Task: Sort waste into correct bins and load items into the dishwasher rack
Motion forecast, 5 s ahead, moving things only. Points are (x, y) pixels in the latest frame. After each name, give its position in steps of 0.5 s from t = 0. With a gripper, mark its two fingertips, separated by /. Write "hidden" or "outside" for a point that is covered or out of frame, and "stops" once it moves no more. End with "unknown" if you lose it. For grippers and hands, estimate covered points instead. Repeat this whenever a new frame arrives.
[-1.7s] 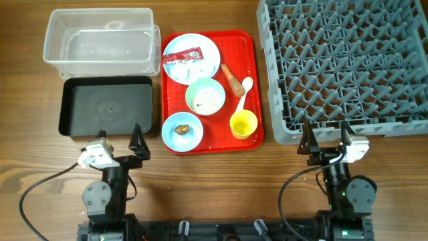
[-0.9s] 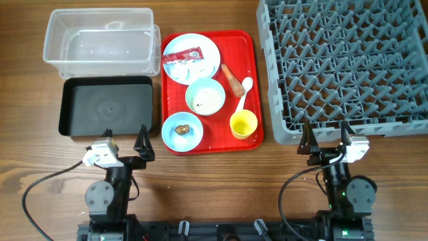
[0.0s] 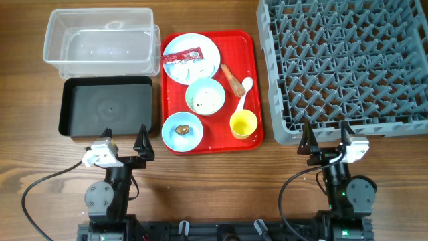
red wrapper: (182, 56) (182, 56) (182, 56) hidden hidden hidden (108, 42) (101, 43) stops
crumpled white napkin: (191, 70) (191, 70) (191, 70) (191, 70) (179, 45) (167, 21) (128, 48) hidden (119, 55) stops
light blue bowl: (182, 132) (182, 132) (182, 132) (182, 132) (182, 132) (182, 132) (182, 132) (182, 132) (180, 132) (149, 115) (111, 93)
brown food scrap: (182, 129) (182, 129) (182, 129) (182, 129) (182, 129) (182, 129) (182, 129) (182, 129) hidden hidden (109, 98)
robot's left gripper: (110, 128)/(143, 125) (107, 123)/(141, 122) (113, 41)/(151, 43) (192, 46)/(215, 63) (179, 58)/(196, 67) (179, 33)/(179, 33) (94, 25)/(114, 22) (131, 67)/(162, 62) (193, 131)/(203, 132) (202, 139)/(202, 139) (123, 82)/(123, 82)
robot's right gripper: (307, 122)/(342, 121) (300, 123)/(333, 117) (292, 81)/(325, 73) (280, 81)/(306, 83) (280, 83)/(306, 85) stops

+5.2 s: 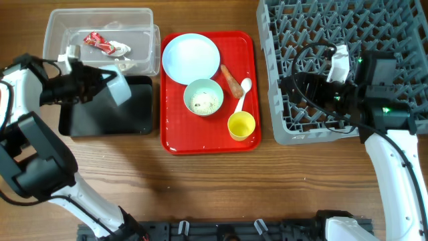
light blue bowl: (116, 84) (113, 77) (130, 82) (171, 120) (184, 133) (184, 133) (184, 132) (183, 131) stops
pale green bowl: (203, 97) (203, 97) (203, 97) (203, 97) (203, 97) hidden hidden (120, 95) (126, 86) (162, 79) hidden
white rice: (204, 102) (204, 102) (204, 102) (204, 102) hidden hidden hidden (115, 106) (123, 108) stops
robot's left gripper: (117, 73)/(117, 73) (106, 62)/(106, 62) (129, 72)/(129, 72) (193, 134)/(193, 134) (201, 108)/(220, 115) (218, 105)/(219, 106) (197, 78)/(197, 78) (131, 84)/(131, 84) (119, 69)/(119, 69) (156, 70)/(156, 70) (206, 105)/(209, 107)

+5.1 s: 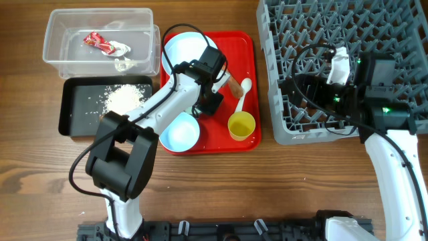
carrot: (232, 82) (232, 82) (233, 80) (209, 81) (118, 92) (124, 119) stops
yellow cup: (241, 126) (241, 126) (241, 126) (241, 126) (241, 126) (241, 126) (241, 126) (244, 129) (245, 72) (234, 55) (239, 56)
robot's left gripper: (202, 101)/(213, 108) (228, 69)/(248, 70) (237, 81)/(242, 80) (237, 56)/(239, 56) (114, 91)/(115, 89) (117, 122)/(126, 100) (195, 78)/(218, 82) (227, 120)/(239, 128) (235, 77)/(235, 77) (222, 56)/(222, 56) (228, 59)/(228, 59)
robot's right gripper: (284, 84)/(311, 87) (284, 84)/(311, 88) (284, 85)/(311, 89) (284, 84)/(311, 89) (285, 83)/(312, 88) (285, 83)/(312, 89) (285, 81)/(312, 87) (285, 82)/(312, 88) (282, 76)/(307, 80) (248, 71)/(251, 50) (234, 70)/(234, 55)

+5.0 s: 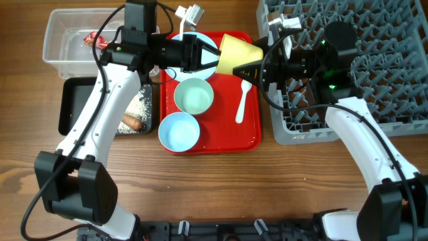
pale green bowl: (194, 96) (194, 96) (194, 96) (194, 96) (194, 96) (196, 97) (199, 98) hidden hidden (282, 28) (282, 27)
yellow cup: (239, 56) (272, 48) (298, 80) (316, 113) (315, 116) hidden (315, 116) (315, 116) (315, 116) (315, 116) hidden
robot's left gripper: (228, 59)/(228, 59) (228, 59)/(228, 59) (186, 61)/(187, 60) (182, 63)/(184, 63) (173, 63)/(178, 61) (114, 74)/(132, 64) (109, 79)/(137, 63) stops
robot's right gripper: (234, 70)/(234, 55) (268, 53)/(272, 47) (317, 82)/(339, 90) (304, 114)/(329, 121) (269, 62)/(295, 65) (208, 100)/(218, 102) (260, 64)/(261, 64) outside (301, 4)/(307, 2) (249, 23)/(280, 12) (183, 129)/(207, 128)

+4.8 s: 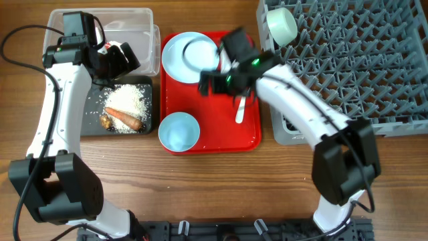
light blue plate: (191, 58) (191, 58) (191, 58) (191, 58) (191, 58) (191, 58) (191, 58) (195, 52) (207, 36) (219, 21) hidden
light blue bowl: (179, 132) (180, 127) (251, 70) (300, 48) (311, 47) (303, 59) (292, 73) stops
robot's right gripper: (201, 85)/(230, 86) (198, 131)/(201, 131) (255, 79)/(255, 79) (326, 40)/(326, 40) (324, 41)/(324, 41) (306, 59)/(309, 57) (226, 48)/(260, 31) (202, 66)/(220, 72) (209, 80)/(209, 80) (253, 24)/(253, 25) (378, 2)/(378, 2)

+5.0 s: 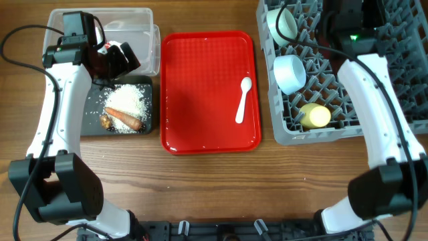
white plastic spoon: (243, 100) (243, 100) (243, 100) (243, 100) (244, 99) (244, 95) (245, 92) (244, 93) (244, 93) (235, 99) (227, 105)
robot's right gripper: (378, 2)/(378, 2) outside (281, 7)/outside (224, 93)/(241, 93) (239, 93)/(251, 93) (246, 84)/(247, 84) (240, 78)/(254, 80) (240, 76)/(251, 77) (241, 76)/(249, 77) (239, 67)/(239, 67) (236, 90)/(242, 90)

